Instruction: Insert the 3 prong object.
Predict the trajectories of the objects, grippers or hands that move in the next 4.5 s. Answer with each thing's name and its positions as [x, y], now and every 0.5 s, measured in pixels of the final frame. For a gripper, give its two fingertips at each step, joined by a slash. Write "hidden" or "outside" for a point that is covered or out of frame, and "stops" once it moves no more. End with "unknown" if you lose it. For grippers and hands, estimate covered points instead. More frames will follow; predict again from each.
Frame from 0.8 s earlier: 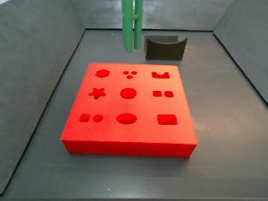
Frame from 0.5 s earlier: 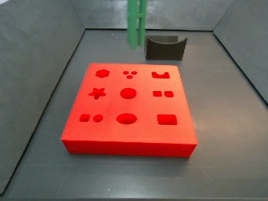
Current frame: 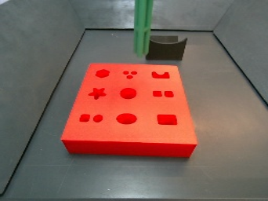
green three-prong peg: [144, 19] [142, 32] [130, 39] [131, 39] [131, 39] [131, 39] [133, 40] [132, 43] [131, 51] [130, 60]
gripper: outside [153, 15]/[134, 16] [139, 24]/[121, 25] [140, 24]/[122, 25] [144, 24]/[126, 25] [141, 24]/[123, 25] [142, 24]/[125, 25] [142, 28]/[124, 28] [140, 36]/[123, 36] [139, 46]/[122, 47]

